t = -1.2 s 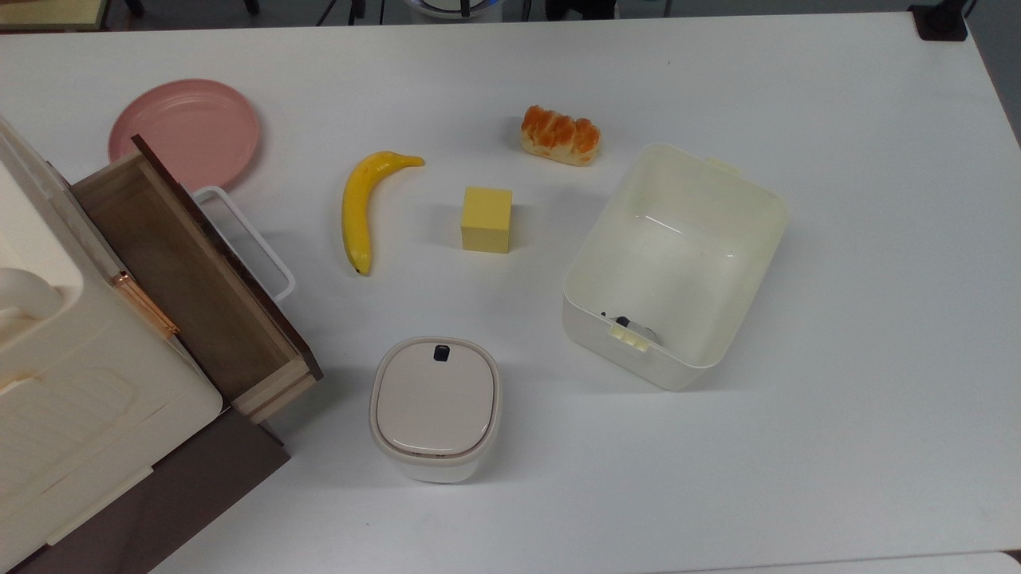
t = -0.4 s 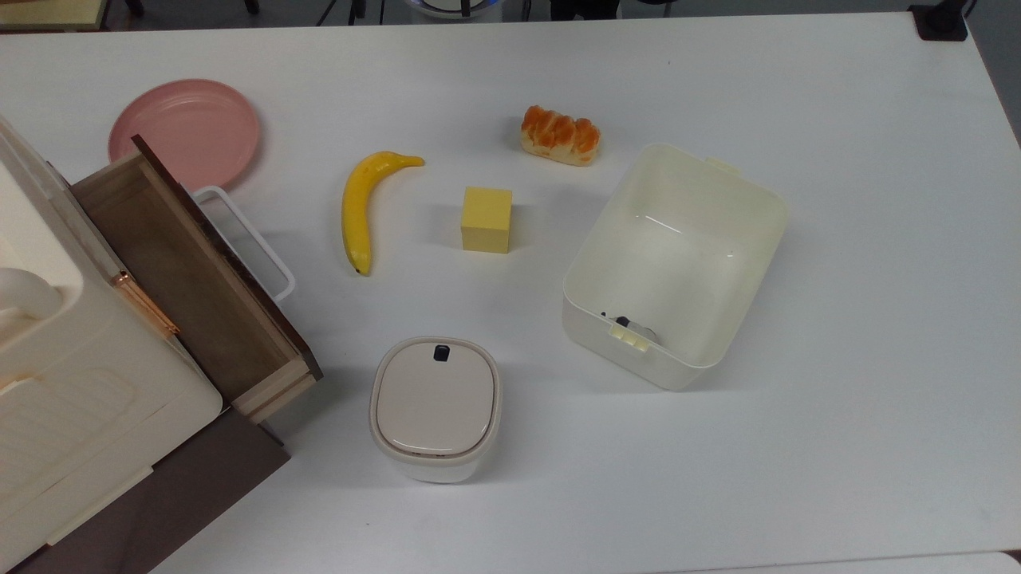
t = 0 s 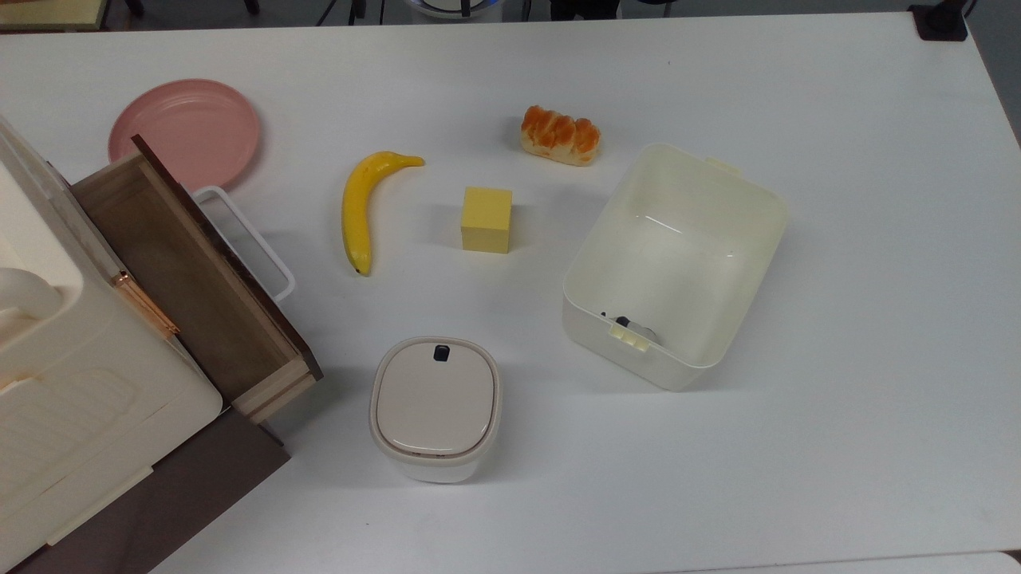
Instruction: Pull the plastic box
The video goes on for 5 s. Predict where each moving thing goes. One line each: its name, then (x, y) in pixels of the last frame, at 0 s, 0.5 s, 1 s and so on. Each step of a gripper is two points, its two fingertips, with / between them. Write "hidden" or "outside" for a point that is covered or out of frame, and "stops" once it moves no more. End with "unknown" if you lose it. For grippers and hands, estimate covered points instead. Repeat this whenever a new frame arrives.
translucent white plastic box: (675, 266) (675, 266) (675, 266) (675, 266) (675, 266) (675, 266) (674, 266) (672, 265) (647, 256) (608, 247) (580, 234)
gripper: (366, 14)/(461, 13) (369, 33)/(462, 16) (467, 110)/(531, 65) (589, 135)/(634, 83) (634, 218)/(669, 164) (630, 229)/(663, 175) (612, 244)/(641, 192) (598, 248)/(626, 196) (570, 247)/(598, 196) (528, 243)/(558, 194) (499, 228)/(531, 179)

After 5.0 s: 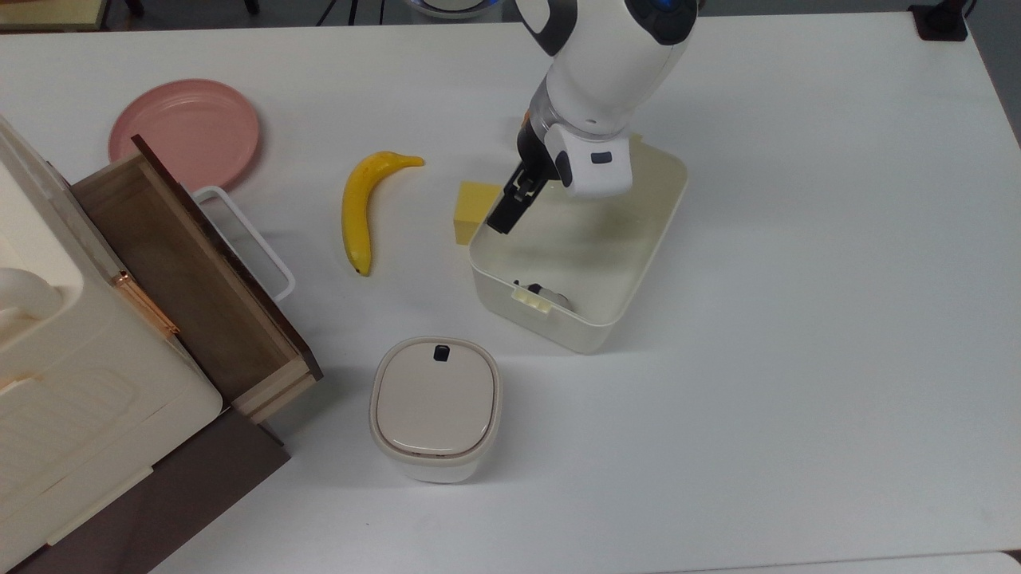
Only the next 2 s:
gripper: (497, 226)/(528, 177) (484, 221)/(516, 173) (486, 195)/(539, 162) (410, 113)/(495, 112) (394, 42)/(482, 57)

